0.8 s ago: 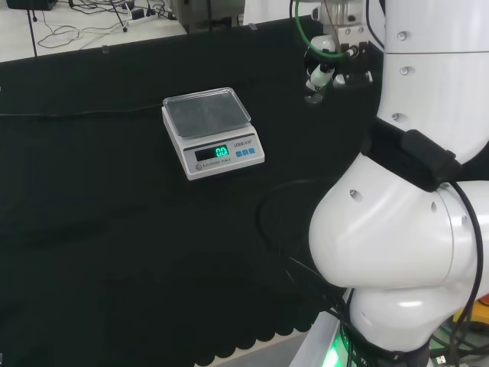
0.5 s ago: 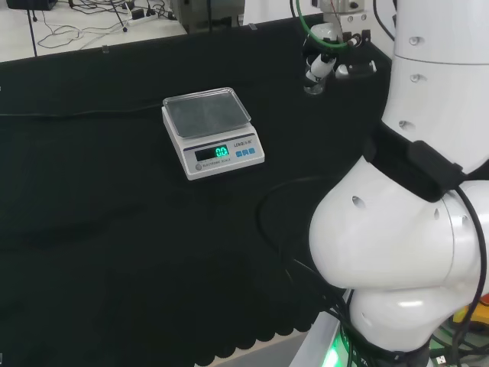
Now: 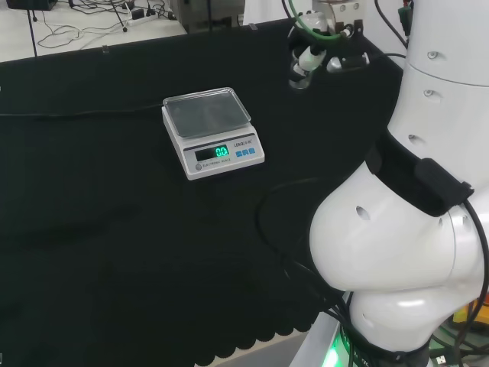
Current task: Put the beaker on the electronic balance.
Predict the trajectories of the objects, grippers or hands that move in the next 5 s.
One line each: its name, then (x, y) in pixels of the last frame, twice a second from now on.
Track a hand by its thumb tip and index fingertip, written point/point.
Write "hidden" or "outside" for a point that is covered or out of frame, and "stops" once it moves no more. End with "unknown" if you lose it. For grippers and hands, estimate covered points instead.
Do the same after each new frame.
clear glass beaker: (300, 70) (267, 73) (242, 77) (225, 86) (215, 93) (213, 97) (215, 98) stops
five-fingered robot hand: (294, 76)/(296, 60) (262, 80)/(261, 63) (238, 84)/(235, 68) (220, 93)/(218, 77) (211, 100)/(208, 84) (208, 103)/(206, 88) (210, 105)/(208, 90) (210, 106)/(209, 91) (209, 107)/(209, 91) (208, 108)/(205, 88) (208, 105)/(198, 75)

